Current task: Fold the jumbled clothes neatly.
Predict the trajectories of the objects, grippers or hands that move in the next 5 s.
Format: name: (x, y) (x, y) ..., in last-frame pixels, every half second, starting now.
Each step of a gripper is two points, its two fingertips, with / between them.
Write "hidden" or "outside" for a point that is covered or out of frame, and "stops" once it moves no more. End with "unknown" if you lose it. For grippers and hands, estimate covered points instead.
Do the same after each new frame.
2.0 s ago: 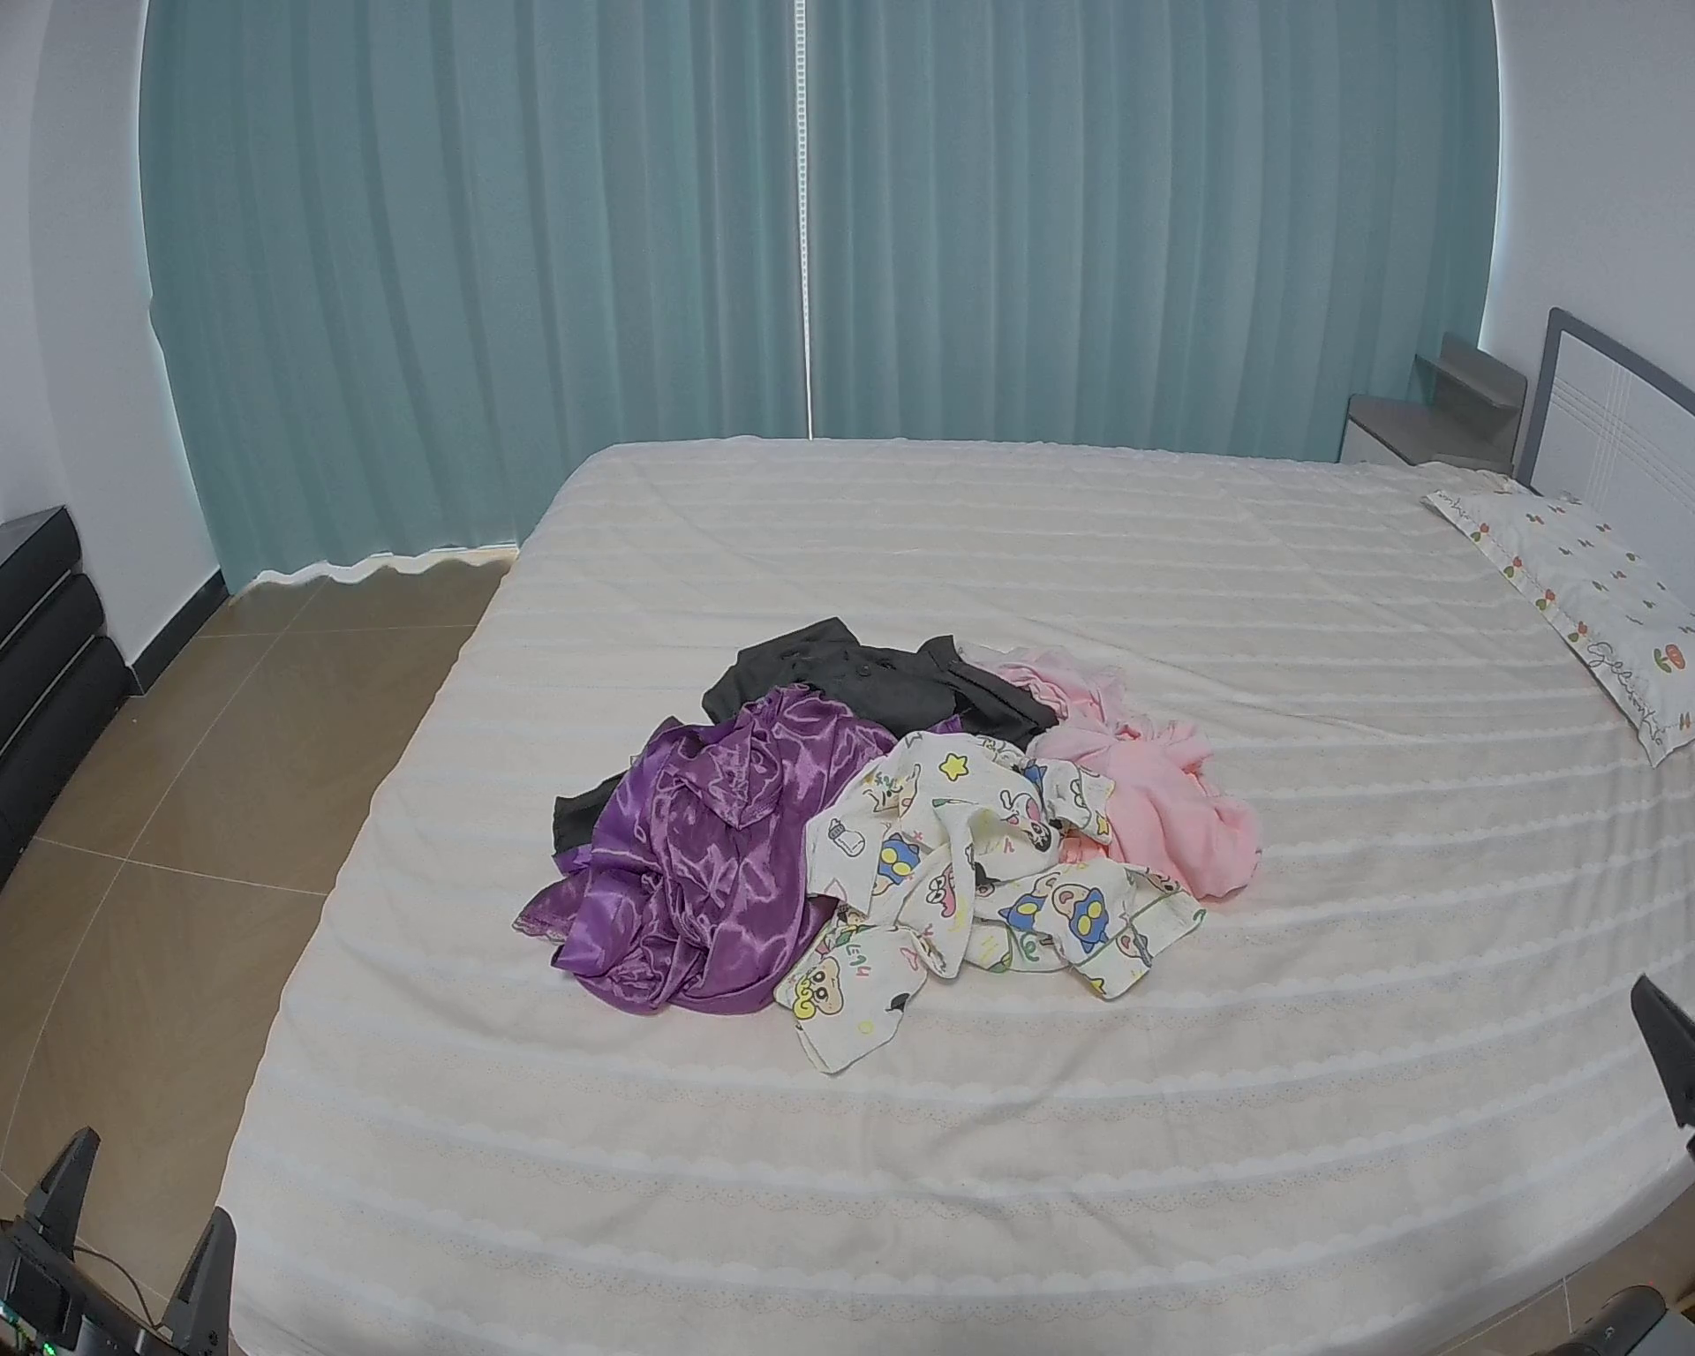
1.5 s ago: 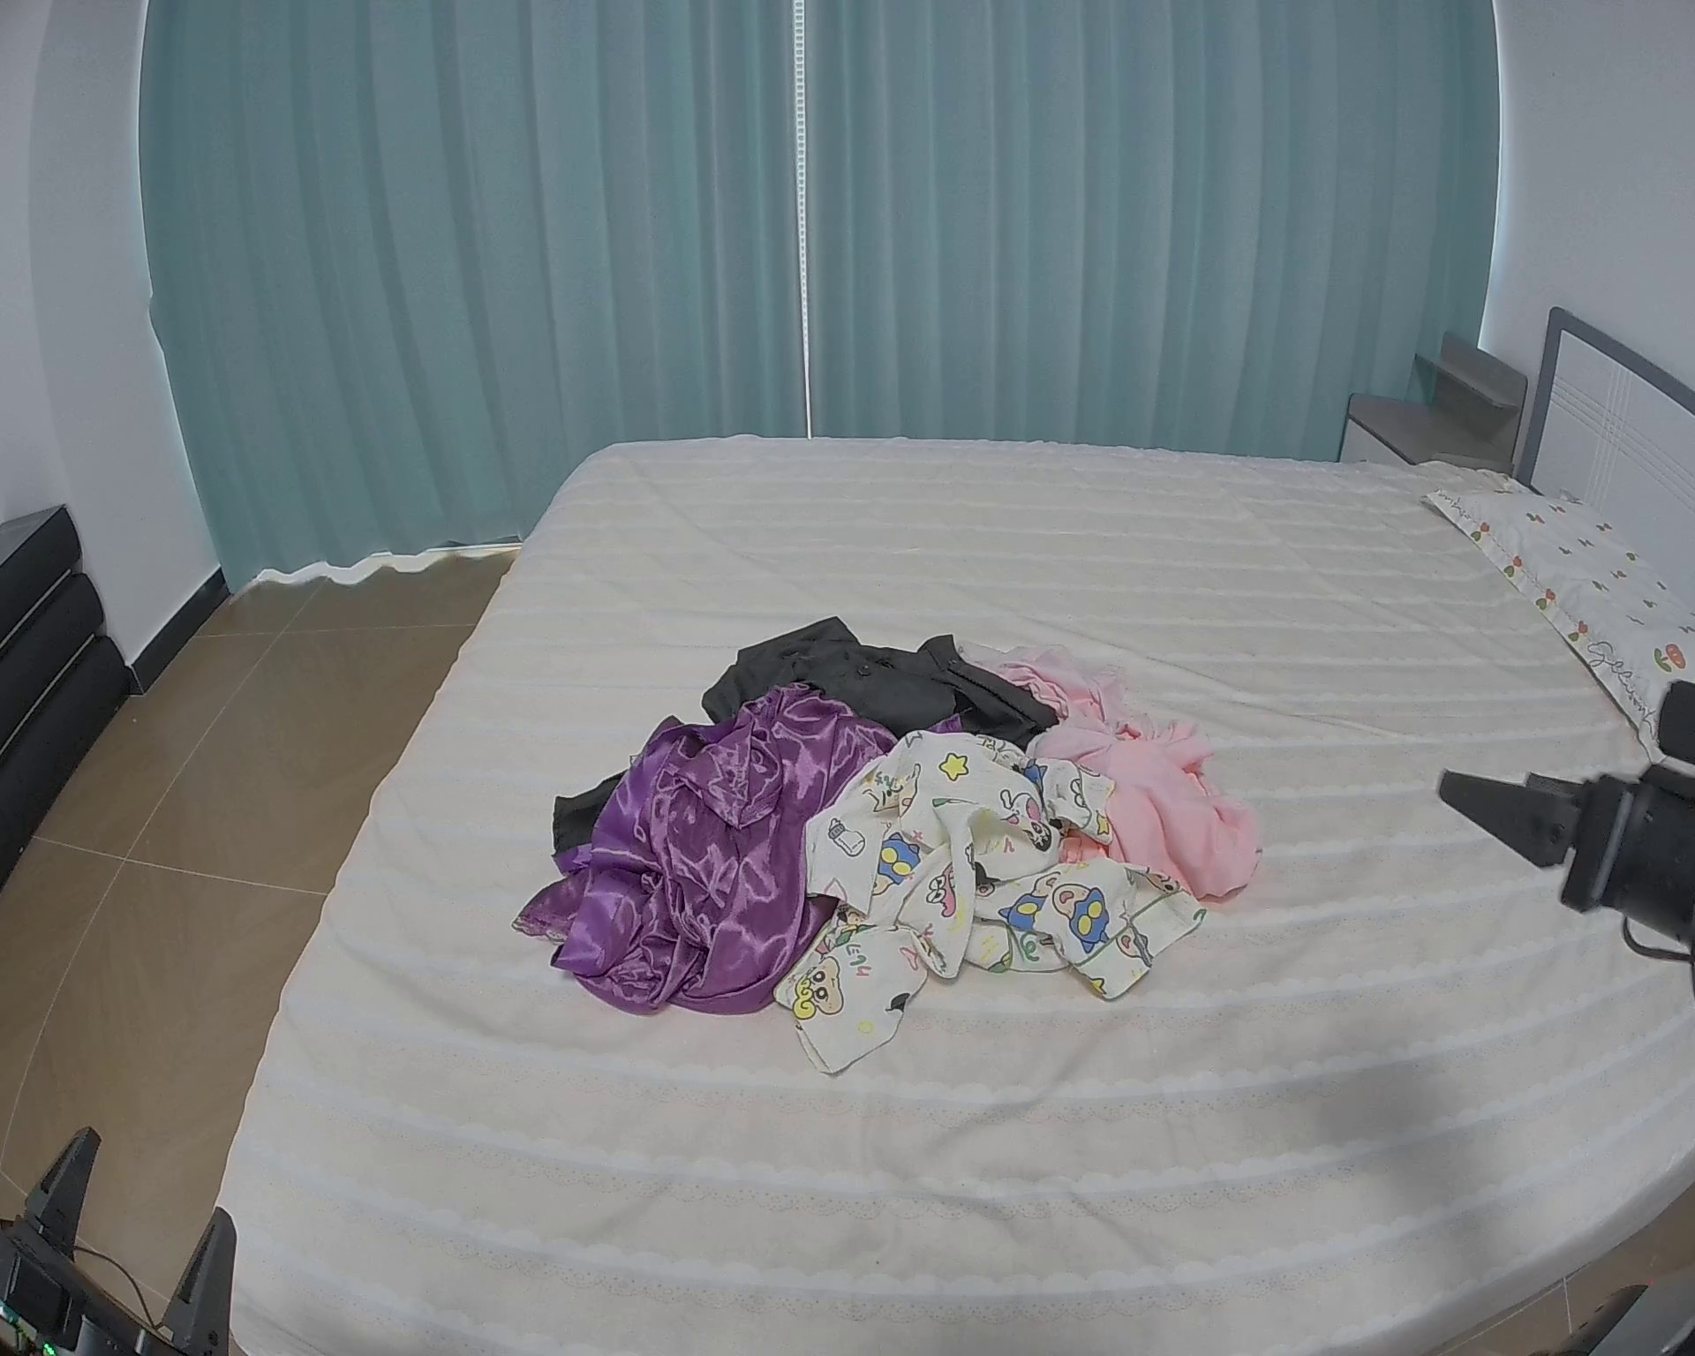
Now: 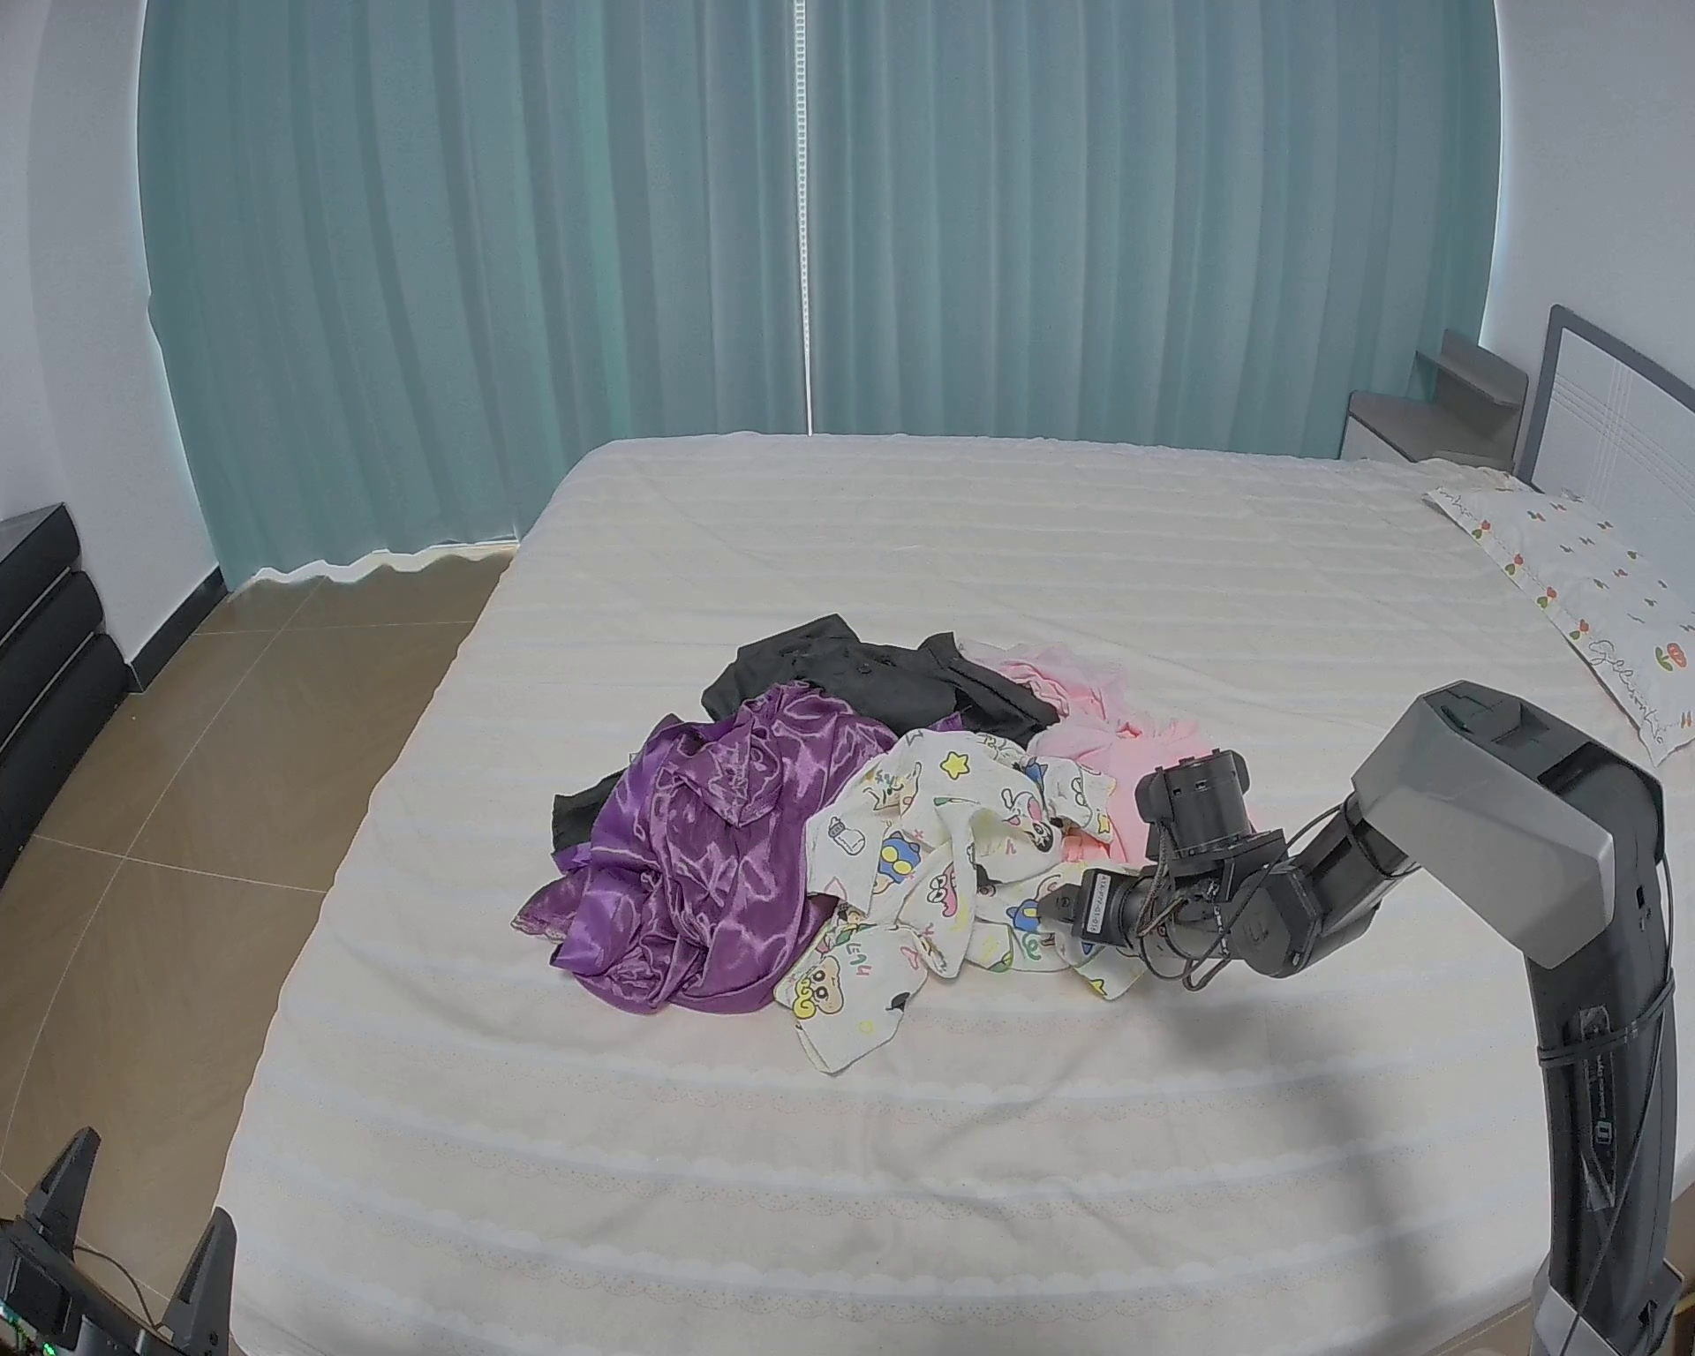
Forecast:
white cartoon-print pajama shirt: (967, 885) (964, 885) (972, 895) (1057, 920) (1126, 935) (1117, 902) (1075, 855) (1044, 834) (1031, 836) (1034, 841) (1046, 878)
robot's left gripper: (96, 1134)/(220, 1210) (96, 1134)/(220, 1210) (96, 1134)/(220, 1210) (97, 1134)/(221, 1211) (82, 1115)/(208, 1202) (155, 966)/(263, 1103) (519, 909)/(652, 1003) (787, 981)/(935, 1042) (778, 1018)/(914, 1067) (775, 1069)/(875, 1104) (761, 1099)/(767, 1101)
robot's right gripper: (1051, 910)/(1132, 926) (1099, 935)/(1104, 936) (1159, 922)/(1164, 923) (1236, 835)/(1240, 836) (1314, 664)/(1315, 666) (1255, 567)/(1256, 570) (1153, 489)/(1156, 494) (1097, 467)/(1101, 472) (1086, 484)/(1090, 489) (1108, 487)/(1112, 492) (1229, 583)/(1232, 587)

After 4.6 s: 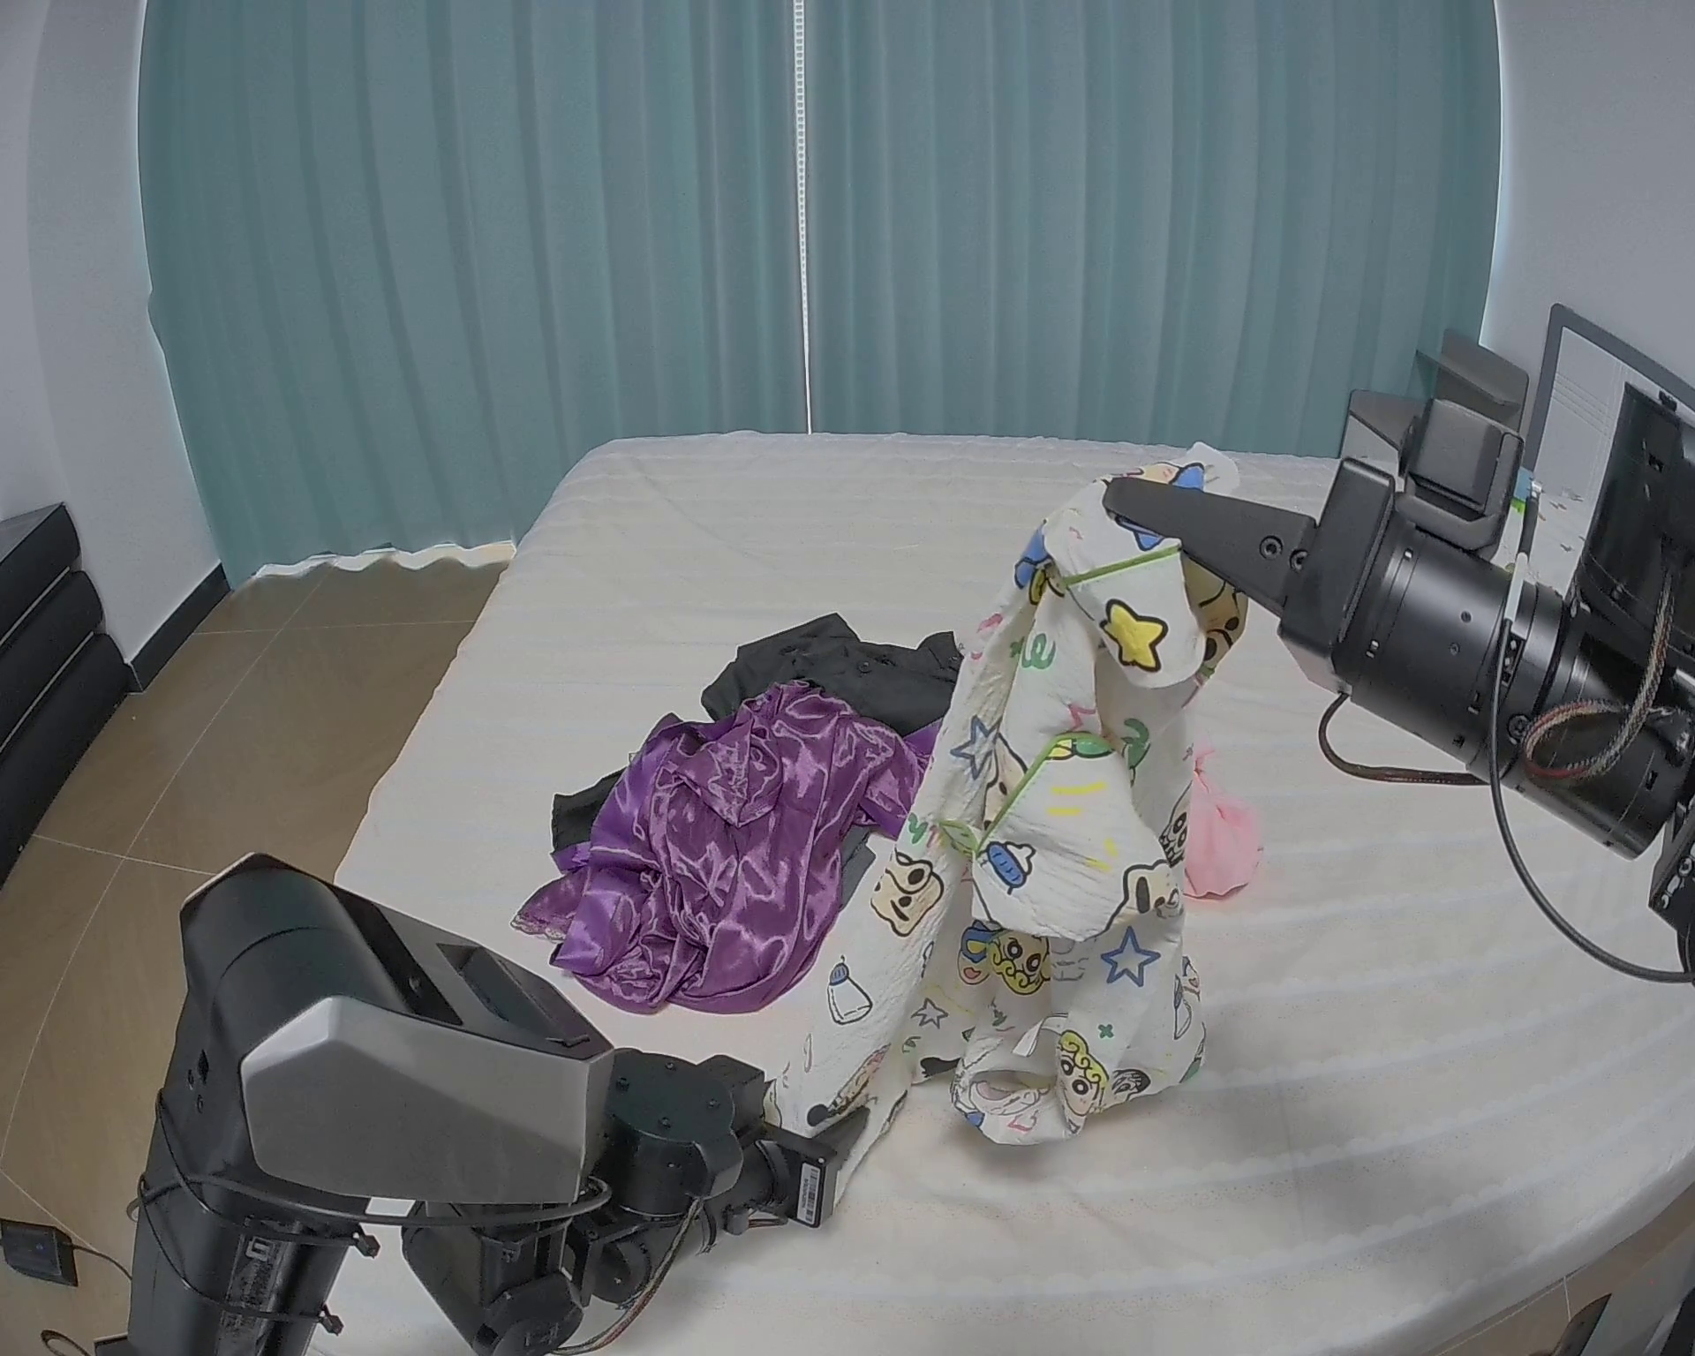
white cartoon-print pajama shirt: (1035, 842) (1049, 886) (1049, 893) (996, 681) (1002, 742) (1004, 794) (1001, 826) (990, 846) (1011, 851) (1021, 854) (1029, 860)
robot's left gripper: (787, 1094)/(839, 1112) (741, 1056)/(747, 1057) (621, 790)/(627, 790) (441, 522)/(448, 519) (463, 603)/(470, 601) (463, 633)/(470, 629) (490, 662)/(496, 659) (549, 688)/(556, 685) (587, 696)/(594, 693) (594, 698)/(602, 694) (607, 695)/(615, 691)
robot's right gripper: (1126, 495)/(1131, 500) (1246, 621)/(1250, 625) (1308, 641)/(1311, 645) (1399, 343)/(1401, 349) (1379, 431)/(1381, 437) (1374, 448)/(1376, 454) (1395, 456)/(1397, 462) (1372, 499)/(1374, 505) (1404, 496)/(1406, 503) (1415, 508)/(1417, 514) (1417, 510)/(1419, 515)

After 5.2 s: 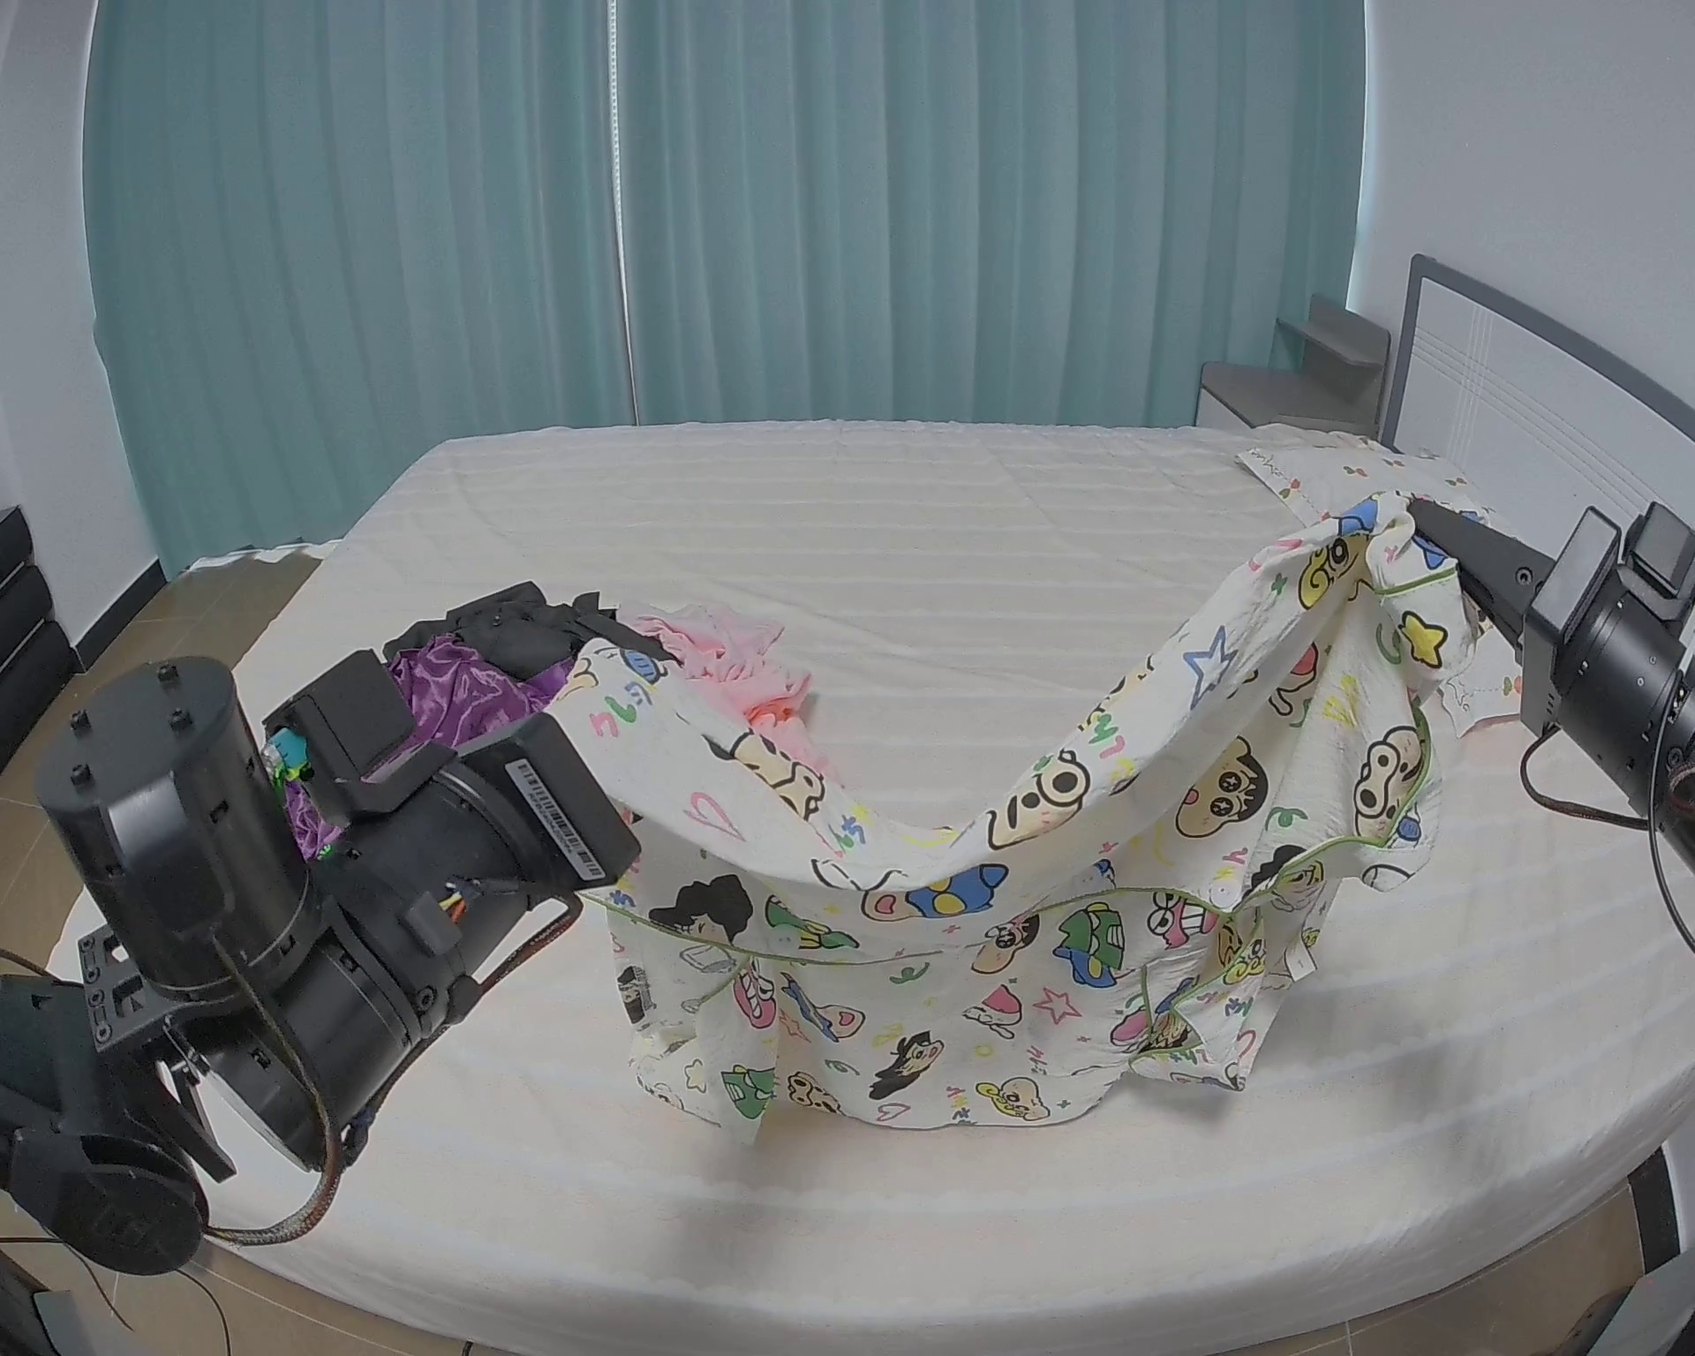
white cartoon-print pajama shirt: (1033, 863) (1040, 854) (1047, 844) (1054, 834) (1011, 910) (993, 953) (996, 940) (993, 964) (1015, 1017) (1007, 1052) (995, 1089)
robot's left gripper: (610, 696)/(618, 693) (606, 694)/(614, 691) (598, 695)/(606, 691) (520, 652)/(527, 648) (357, 609)/(363, 606) (349, 819)/(355, 819) (398, 822)/(406, 821) (491, 801)/(499, 801) (639, 805)/(646, 804) (725, 812)/(731, 811) (646, 841)/(756, 802)
robot's right gripper: (1418, 509)/(1419, 515) (1423, 505)/(1424, 510) (1441, 493)/(1443, 499) (1522, 497)/(1521, 502) (1679, 482)/(1674, 486) (1586, 624)/(1584, 626) (1510, 629)/(1510, 632) (1466, 613)/(1467, 616) (1395, 656)/(1398, 659) (1320, 735)/(1323, 738) (1259, 731)/(1323, 785)

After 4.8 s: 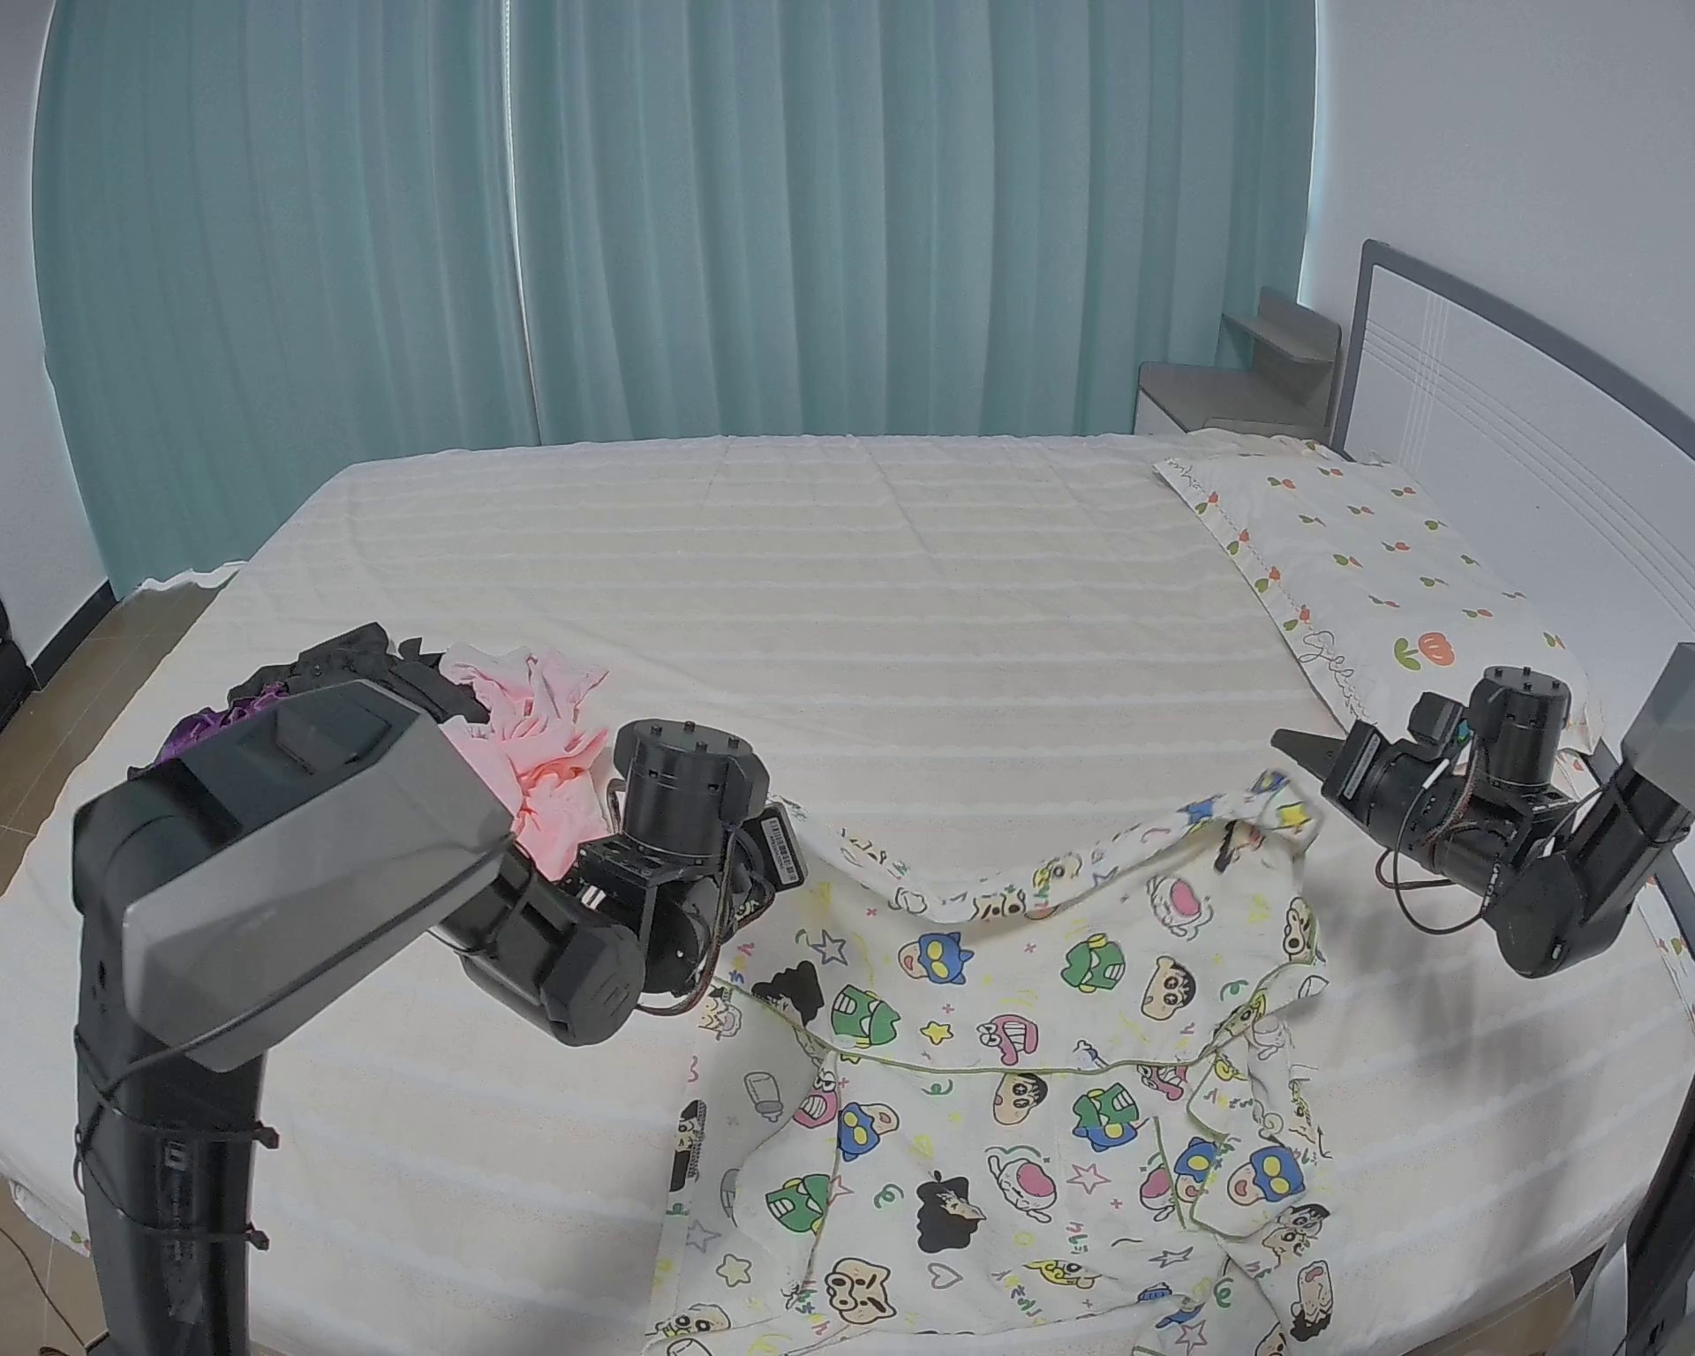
white cartoon-print pajama shirt: (996, 1091) (994, 1087) (993, 1086) (993, 1086) (995, 1086) (1004, 1086) (1024, 1086) (1040, 1086) stops
robot's left gripper: (702, 841)/(772, 820) (583, 830)/(683, 786) (524, 883)/(620, 822) (526, 1002)/(626, 930) (521, 1001)/(621, 929) (520, 1006)/(622, 935) (533, 1042)/(644, 986) (571, 1079)/(686, 1030) (624, 1132)/(742, 1085) (699, 1197)/(825, 1158) (743, 1202)/(869, 1159)
robot's right gripper: (1269, 738)/(1305, 768) (1297, 785)/(1356, 843) (1311, 933)/(1383, 965) (1268, 1032)/(1352, 1031) (1283, 1048)/(1295, 1047) (1320, 1027)/(1324, 1026) (1400, 966)/(1404, 966) (1432, 946)/(1436, 946) (1409, 949)/(1471, 953) (1388, 933)/(1466, 947) (1377, 938)/(1456, 952)

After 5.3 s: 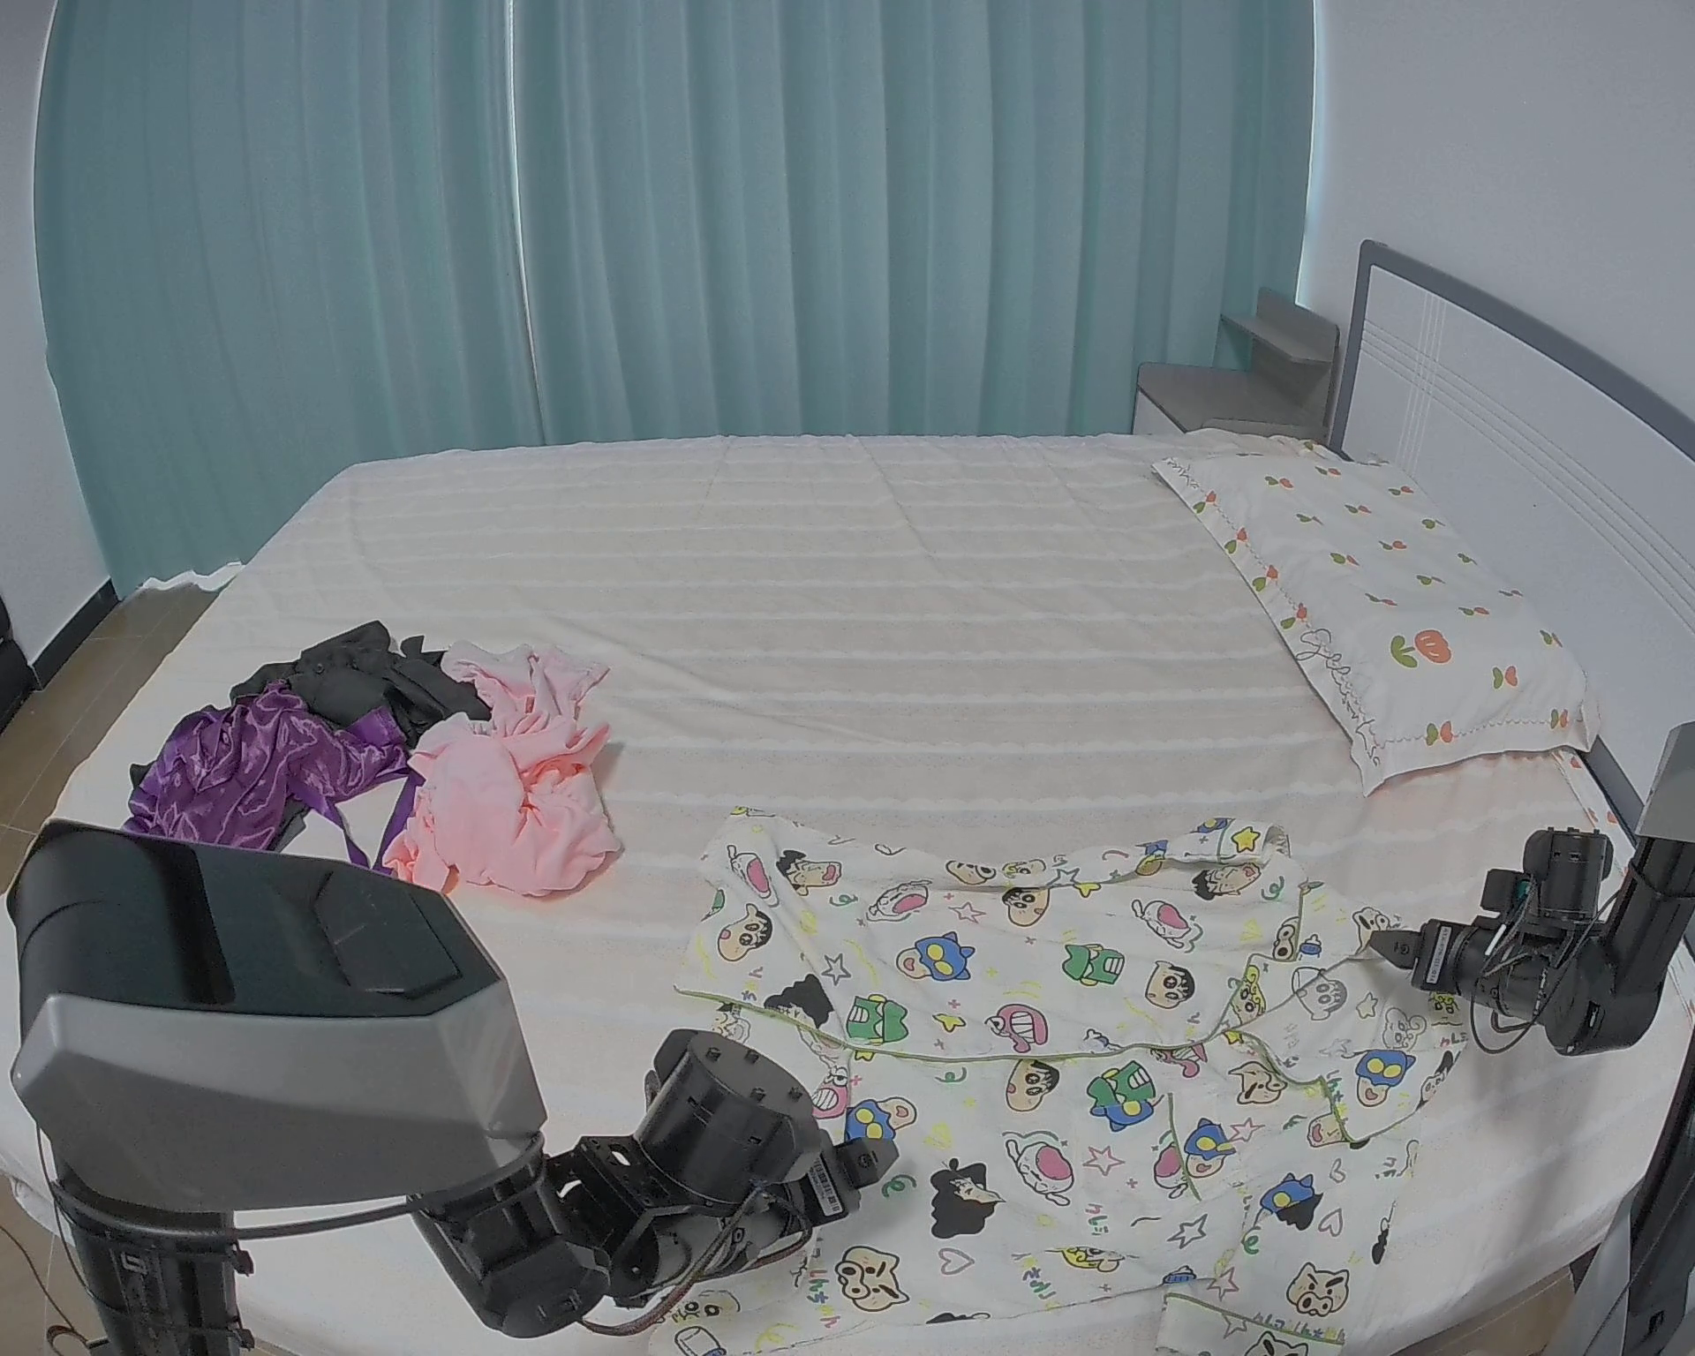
white cartoon-print pajama shirt: (1043, 1086) (1043, 1086) (1043, 1086) (1040, 1085) (1038, 1083) (1038, 1083) (1037, 1050) (1034, 995) (1030, 950) stops
robot's left gripper: (759, 1194)/(885, 1152) (751, 1217)/(883, 1179) (753, 1171)/(759, 1169) (697, 1070)/(703, 1069) (669, 1066)/(675, 1065) (609, 1065)/(731, 1039) (585, 1145)/(703, 1106) (609, 1189)/(728, 1154) (639, 1146)/(750, 1099) (665, 1120)/(754, 1096) (701, 1093)/(706, 1092)
robot's right gripper: (1377, 937)/(1456, 951) (1376, 938)/(1455, 951) (1372, 938)/(1452, 950) (1369, 947)/(1449, 958) (1369, 950)/(1449, 961) (1378, 941)/(1459, 953) (1369, 1041)/(1447, 1047) (1341, 1107)/(1418, 1101) (1323, 1126)/(1402, 1116) (1310, 1135)/(1393, 1121) (1273, 1152)/(1372, 1126)

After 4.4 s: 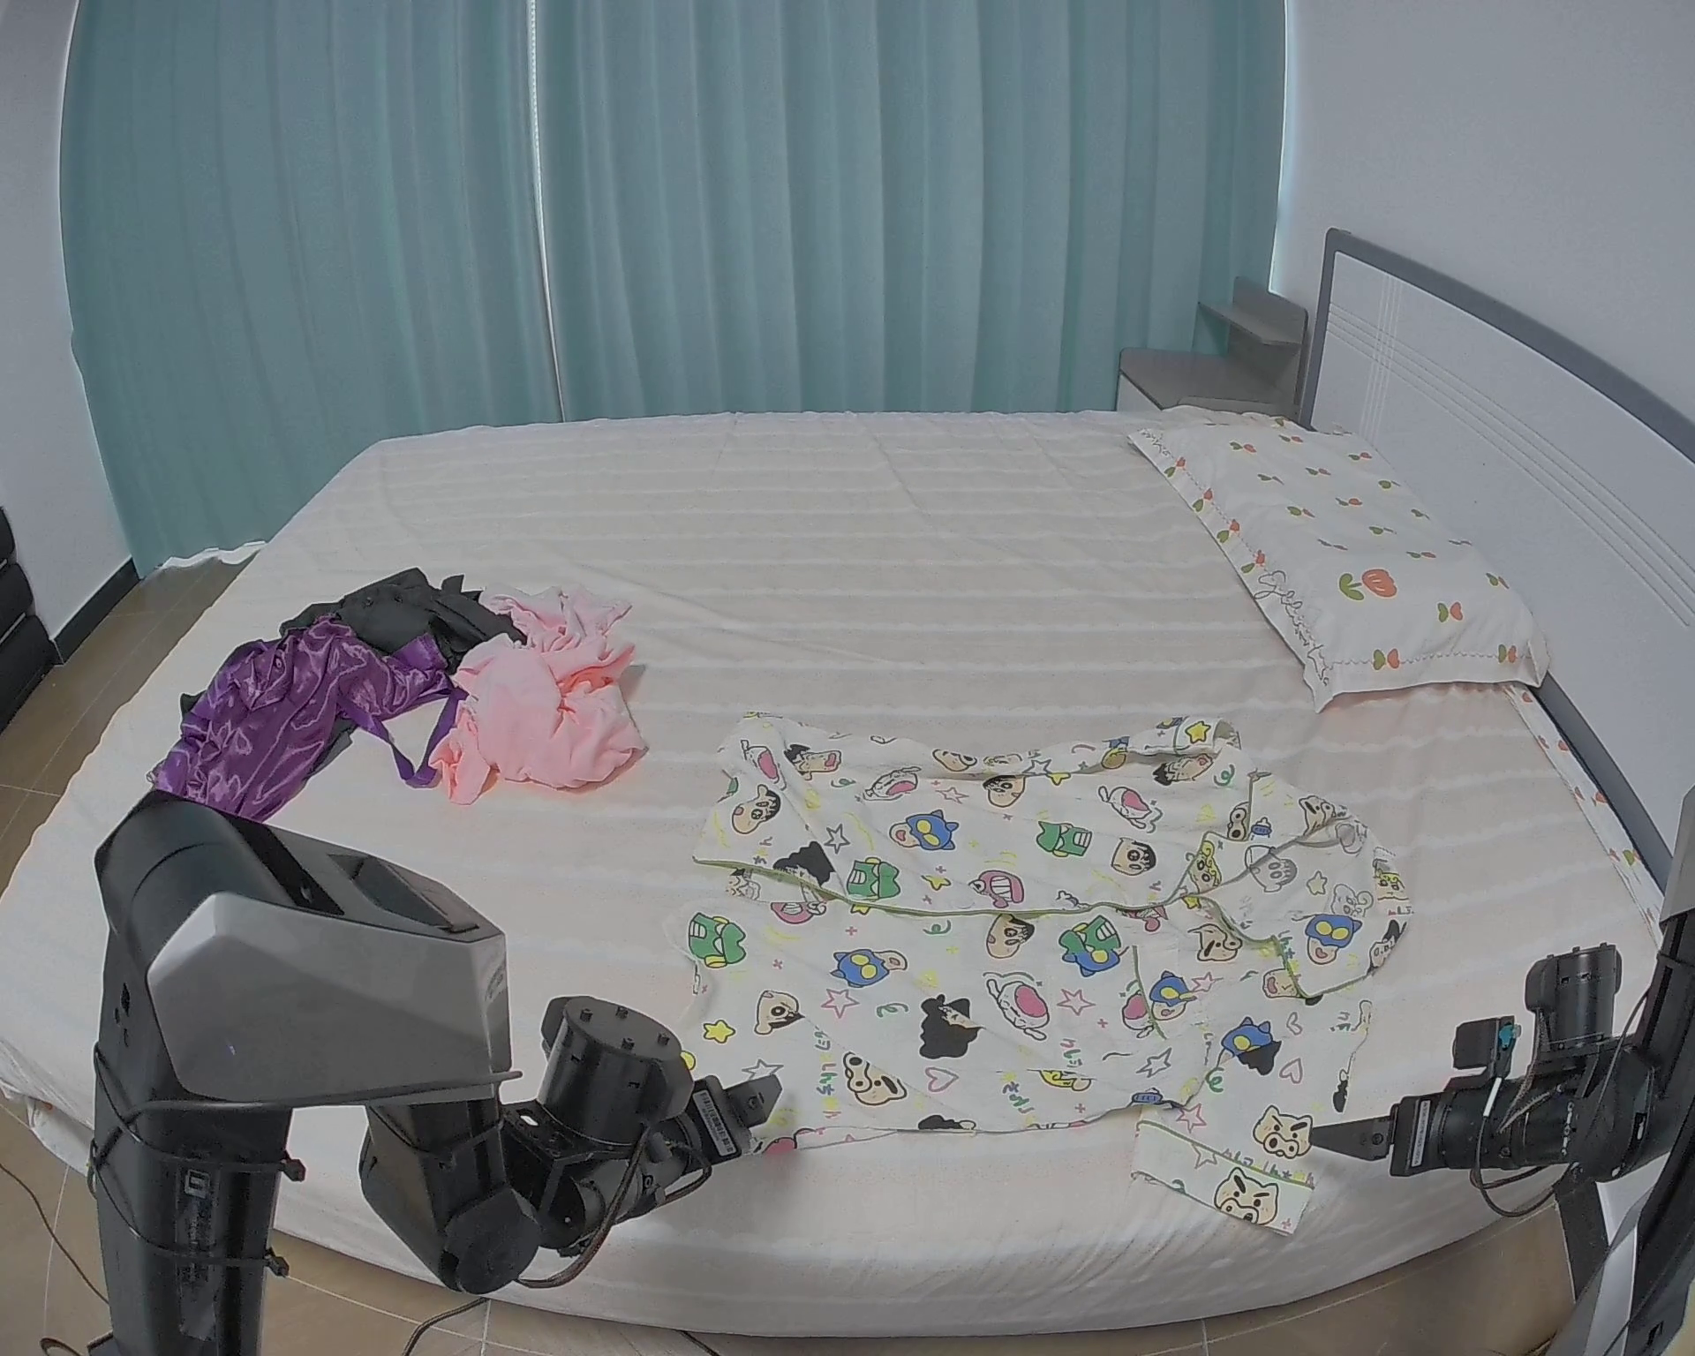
white cartoon-print pajama shirt: (1030, 946) (1030, 944) (1030, 943) (1030, 943) (1030, 943) (1030, 943) (1033, 946) (1033, 953) (1028, 972) stops
robot's left gripper: (654, 1122)/(766, 1086) (706, 1103)/(711, 1102) (687, 1084)/(692, 1083) (675, 1097)/(679, 1095) (674, 1097)/(679, 1095) (674, 1095)/(679, 1093) (668, 1100)/(672, 1099) (653, 1130)/(658, 1129) (645, 1166)/(650, 1165) (644, 1190)/(652, 1190) (580, 1169)/(707, 1157)
robot's right gripper: (1313, 1133)/(1393, 1120) (1287, 1143)/(1383, 1118) (1249, 1176)/(1357, 1150) (1249, 1187)/(1355, 1179) (1224, 1171)/(1324, 1173) (1280, 1189)/(1286, 1189) (1332, 1202)/(1337, 1201) (1387, 1198)/(1392, 1197) (1414, 1216)/(1420, 1215) (1420, 1228)/(1428, 1225) (1384, 1213)/(1488, 1177)

